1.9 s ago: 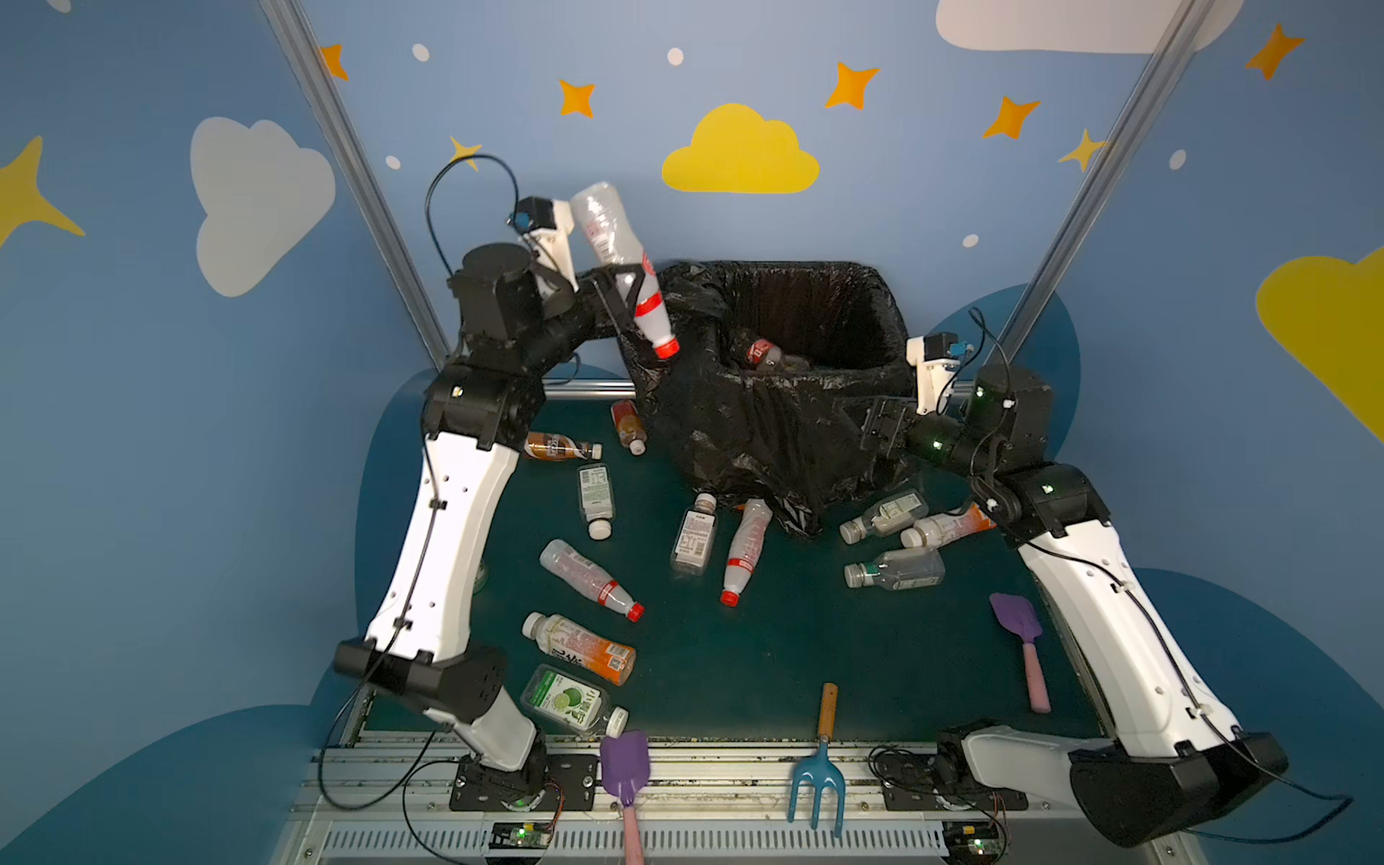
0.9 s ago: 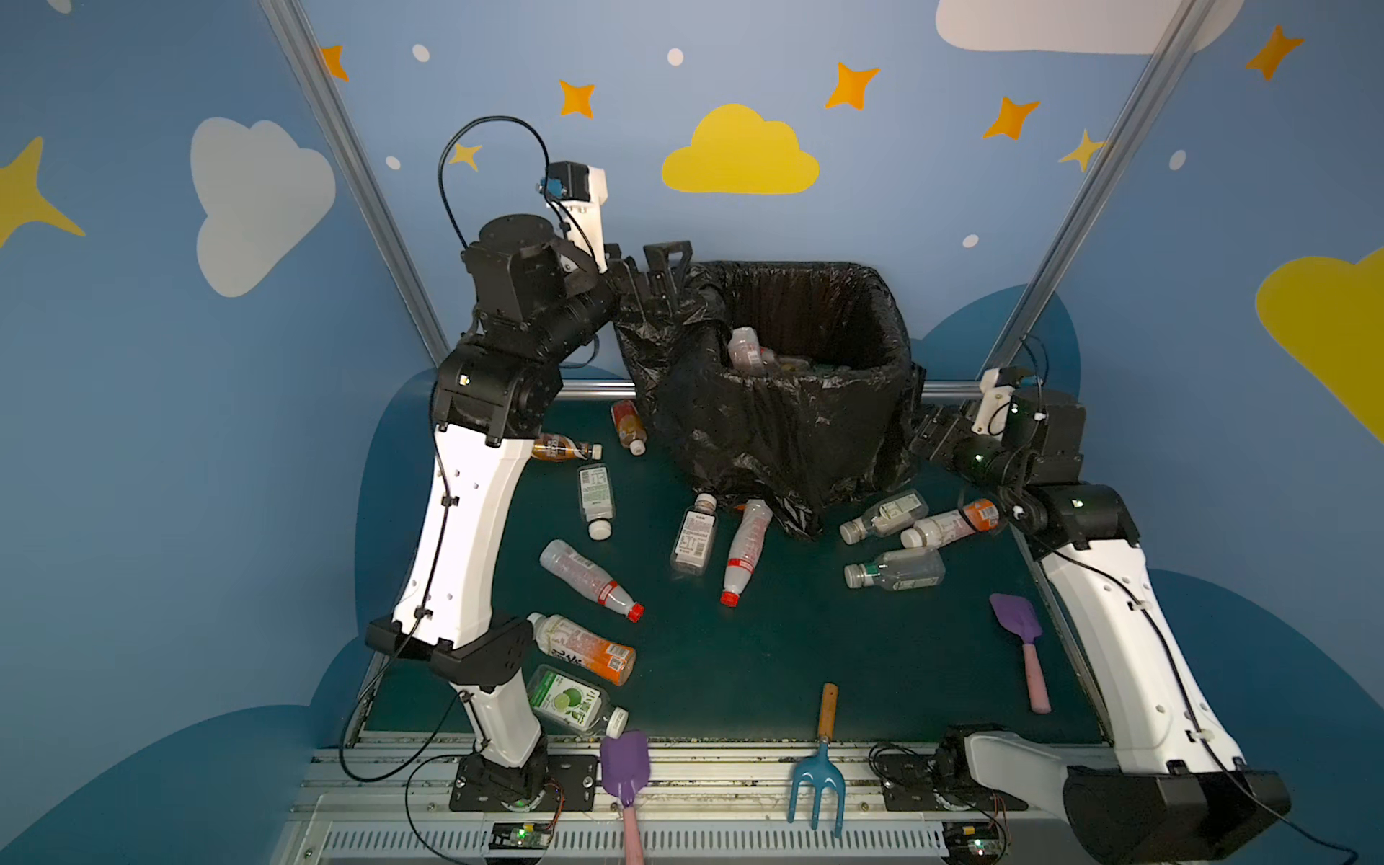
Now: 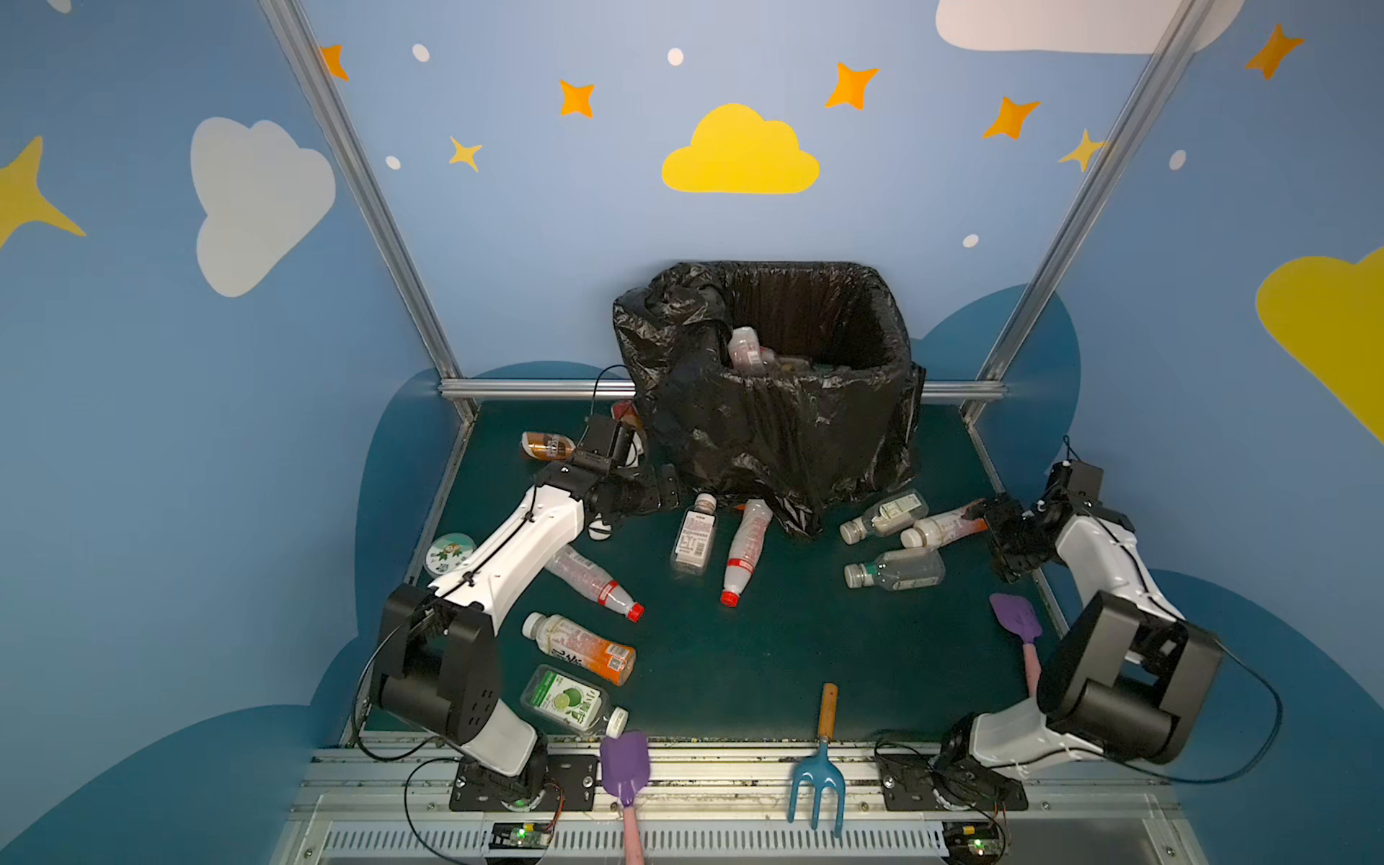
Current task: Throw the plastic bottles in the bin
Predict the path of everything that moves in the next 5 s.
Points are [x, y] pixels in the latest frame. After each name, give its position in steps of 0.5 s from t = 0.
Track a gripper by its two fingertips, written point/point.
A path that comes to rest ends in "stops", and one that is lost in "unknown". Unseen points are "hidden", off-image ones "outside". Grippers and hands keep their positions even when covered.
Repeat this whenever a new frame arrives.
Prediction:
orange-label bottle with white cap: [951, 525] [951, 525] [951, 525] [951, 525] [984, 508] [1047, 422] [867, 223] [813, 361] stops
left gripper: [668, 476]/[672, 504] [660, 461]/[666, 493] [649, 457]/[659, 491] [638, 454]/[651, 489] [638, 443]/[648, 478] [627, 426]/[638, 463] [616, 417]/[629, 452] [590, 432]/[605, 467] [582, 470]/[600, 501] [560, 465]/[584, 497] [535, 453]/[564, 487]
right gripper: [997, 560]/[986, 504] [986, 541]/[975, 493] [977, 538]/[963, 496] [969, 536]/[951, 500] [1001, 521]/[986, 487] [1018, 456]/[1040, 413] [872, 262]/[865, 218] [951, 374]/[945, 311] [868, 477]/[883, 435] [742, 589]/[756, 544] [666, 707]/[684, 664]

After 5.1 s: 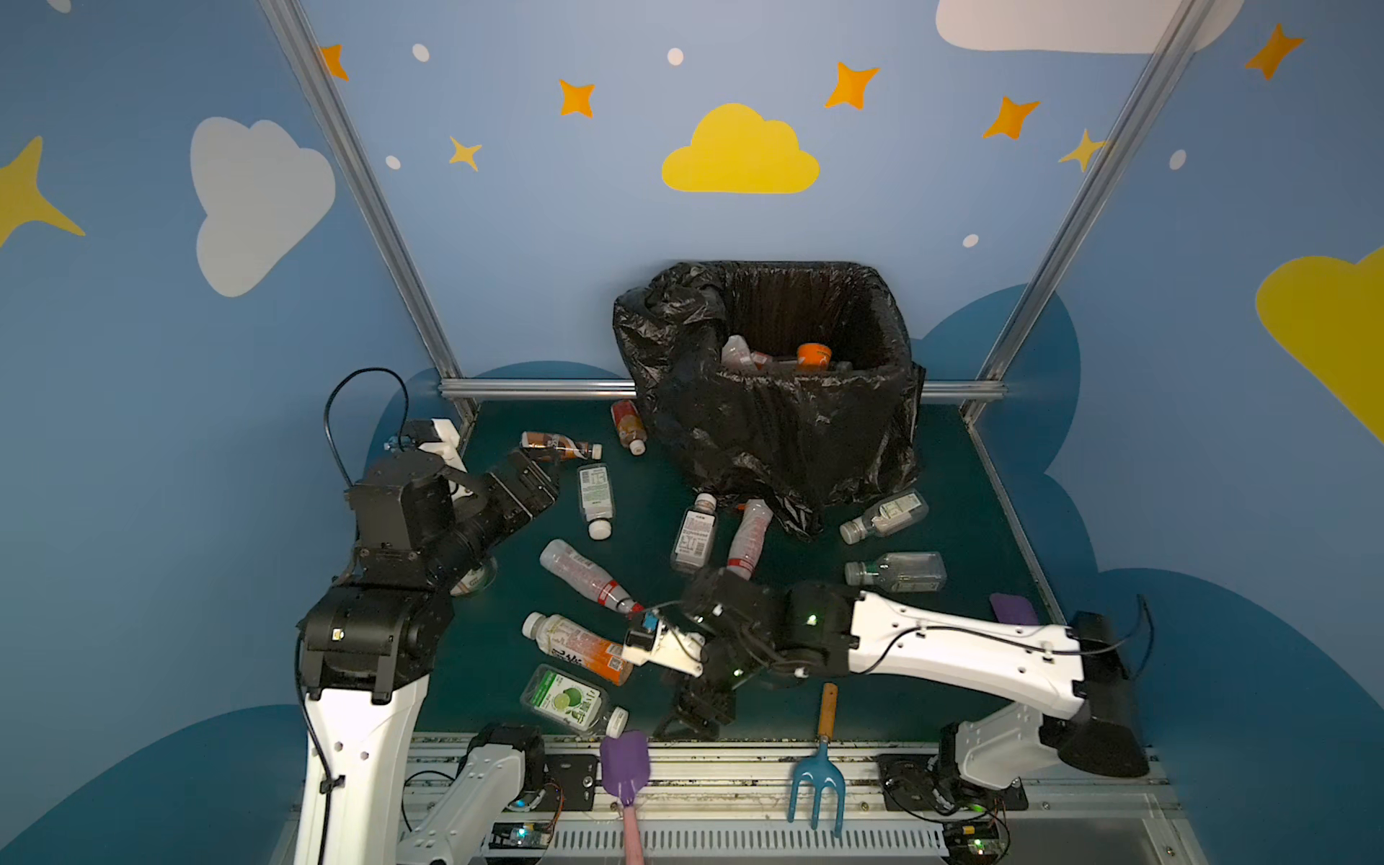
square bottle with lime label: [571, 701] [571, 701] [571, 701] [571, 701] [571, 701] [578, 694] [626, 630] [768, 396] [782, 355] [776, 365] [776, 365]
left gripper: [530, 450]/[560, 484] [513, 490]/[558, 494] [512, 510]/[559, 510] [512, 517]/[560, 517] [518, 517]/[564, 517] [517, 515]/[563, 515] [515, 501]/[557, 504] [527, 465]/[561, 495] [544, 467]/[573, 508] [563, 548]/[589, 583] [570, 617]/[585, 650]
right gripper: [657, 731]/[677, 690] [564, 721]/[576, 676] [544, 714]/[556, 672] [550, 711]/[560, 670] [554, 711]/[562, 672] [567, 708]/[576, 667] [619, 652]/[638, 609] [759, 427]/[795, 394] [825, 408]/[843, 371] [867, 501]/[858, 451] [766, 593]/[754, 556]

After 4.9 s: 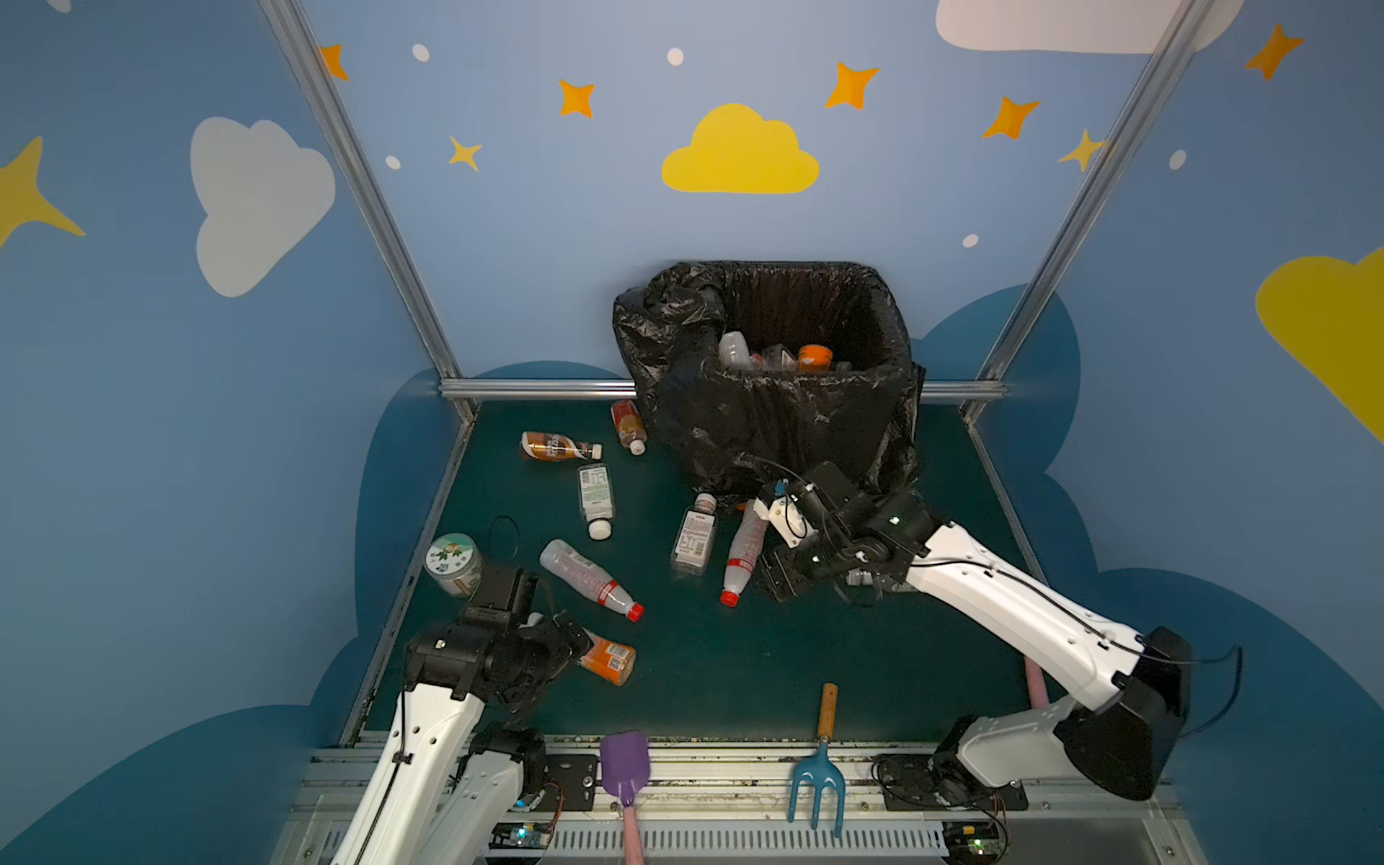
orange-label bottle with white cap: [582, 647] [582, 647] [582, 640] [586, 606] [586, 550] [587, 398] [744, 252] [801, 334] [820, 361] stops
left gripper: [564, 616]/[590, 647] [590, 619]/[567, 664] [591, 621]/[571, 657] [596, 591]/[573, 625] [593, 539]/[579, 564] [575, 399]/[612, 389] [720, 244]/[761, 235] [684, 298]/[727, 295] [618, 419]/[638, 444] [605, 519]/[573, 559] [613, 547]/[560, 587]
right gripper: [770, 597]/[759, 560] [751, 579]/[736, 540] [758, 571]/[749, 534] [777, 561]/[764, 525] [800, 554]/[786, 516] [839, 556]/[831, 509] [851, 534]/[850, 488] [879, 524]/[894, 485] [874, 531]/[889, 494] [853, 536]/[866, 498] [841, 533]/[852, 494]

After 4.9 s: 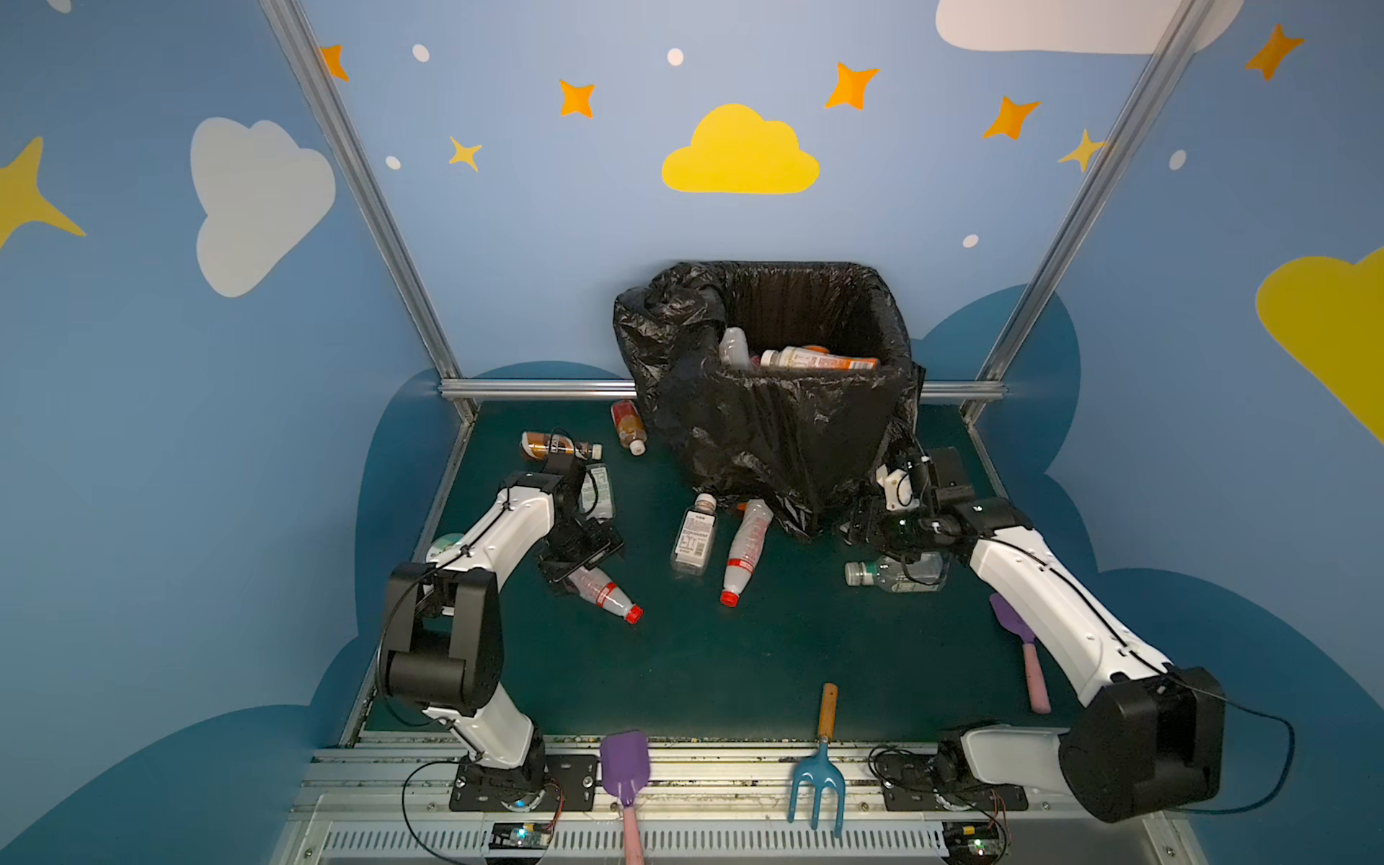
clear bottle with red cap: [588, 582] [592, 580] [596, 575] [597, 565] [576, 522] [555, 420] [636, 240] [737, 322] [792, 365] stops
left gripper: [614, 545]/[560, 586] [607, 554]/[562, 590] [604, 553]/[568, 580] [601, 542]/[571, 563] [576, 495]/[548, 521] [542, 402]/[541, 411] [612, 234]/[649, 216] [619, 235]/[680, 226] [642, 343]/[675, 369] [658, 457]/[664, 492] [654, 470]/[660, 505]
right gripper: [841, 534]/[854, 495] [841, 527]/[843, 490] [846, 527]/[840, 489] [850, 528]/[839, 489] [850, 528]/[841, 489] [854, 525]/[853, 485] [865, 517]/[876, 476] [885, 520]/[900, 481] [909, 557]/[904, 519] [923, 599]/[906, 548] [923, 599]/[906, 548]

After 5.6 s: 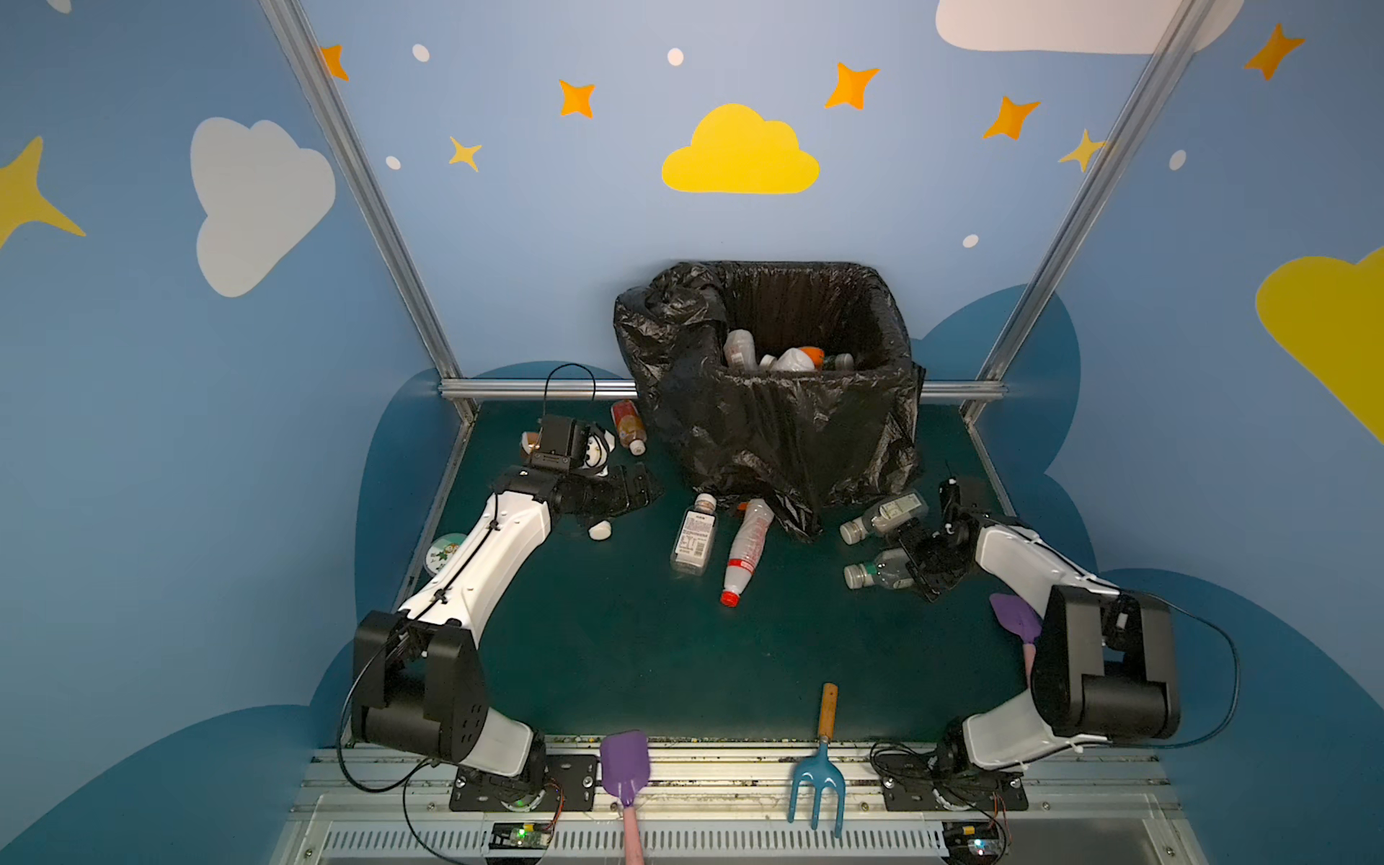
clear square bottle with green neck: [897, 569] [904, 564] [955, 515] [965, 285] [797, 314] [763, 320] stops
left gripper: [644, 465]/[653, 500] [642, 463]/[651, 497] [642, 461]/[649, 494] [634, 432]/[644, 465] [601, 434]/[617, 469] [569, 423]/[584, 454] [592, 445]/[557, 481] [608, 461]/[559, 490] [616, 469]/[567, 491] [619, 476]/[575, 491] [597, 461]/[559, 477]
right gripper: [919, 590]/[904, 543] [915, 580]/[897, 547] [947, 539]/[943, 505] [938, 346]/[928, 292] [922, 368]/[915, 314] [926, 436]/[939, 394] [917, 464]/[936, 423] [916, 467]/[936, 426] [918, 467]/[938, 425] stops

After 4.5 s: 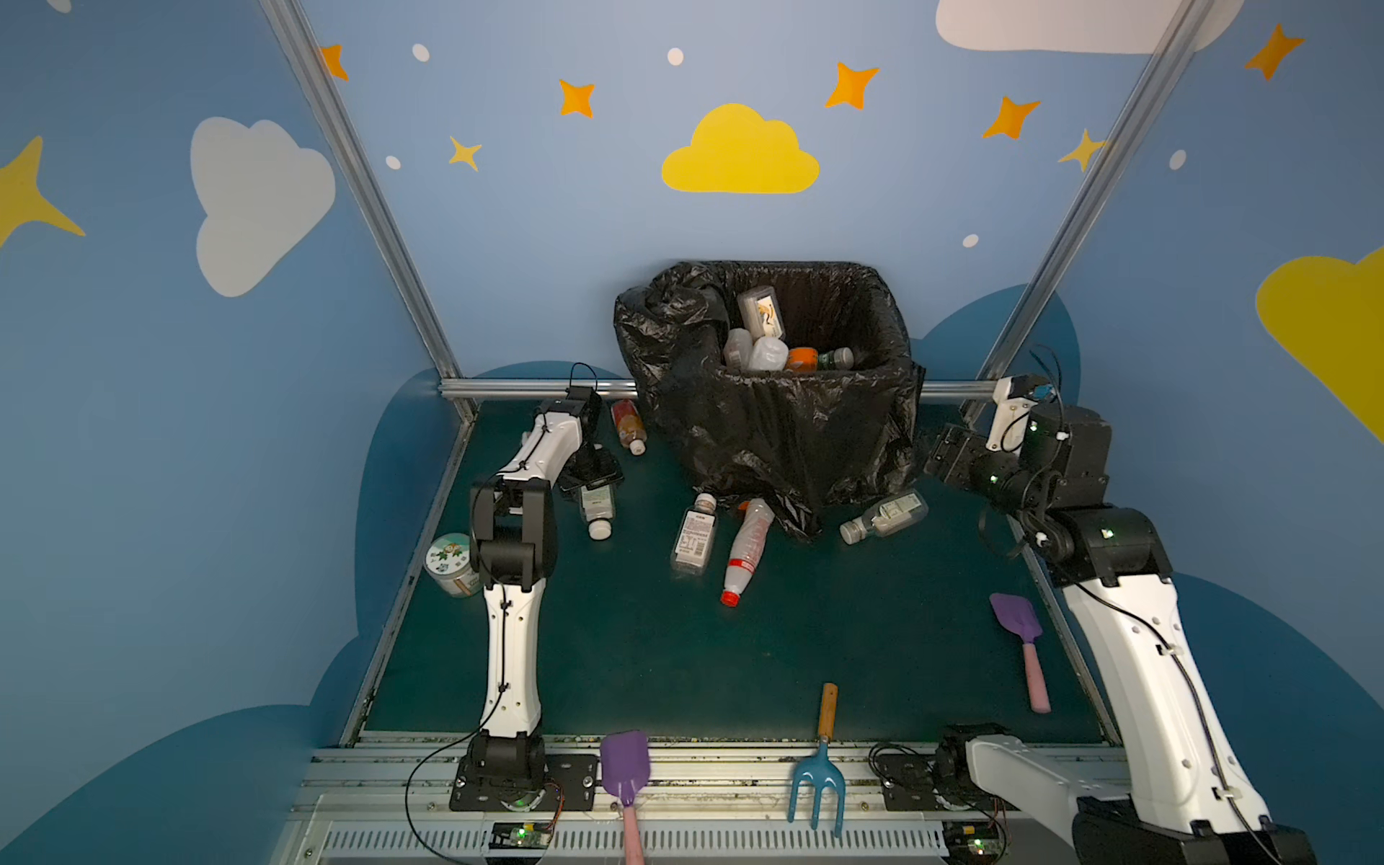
clear bottle with white label: [597, 500] [579, 482] [574, 428] [586, 320] [744, 298] [790, 333] stops
left gripper: [619, 476]/[575, 491] [597, 461]/[559, 477] [581, 413]/[564, 422] [574, 316]/[602, 305] [713, 270]/[760, 262] [703, 233]/[762, 231] [630, 330]/[665, 352] [584, 441]/[603, 471] [592, 484]/[612, 504] [584, 484]/[605, 508] [580, 489]/[601, 513]
right gripper: [923, 467]/[945, 424] [926, 467]/[948, 425] [925, 467]/[947, 425] [918, 465]/[940, 424] [910, 456]/[932, 417] [908, 458]/[930, 419] [901, 482]/[924, 445] [893, 502]/[919, 467] [904, 536]/[897, 493] [908, 538]/[893, 493] [906, 525]/[891, 489]

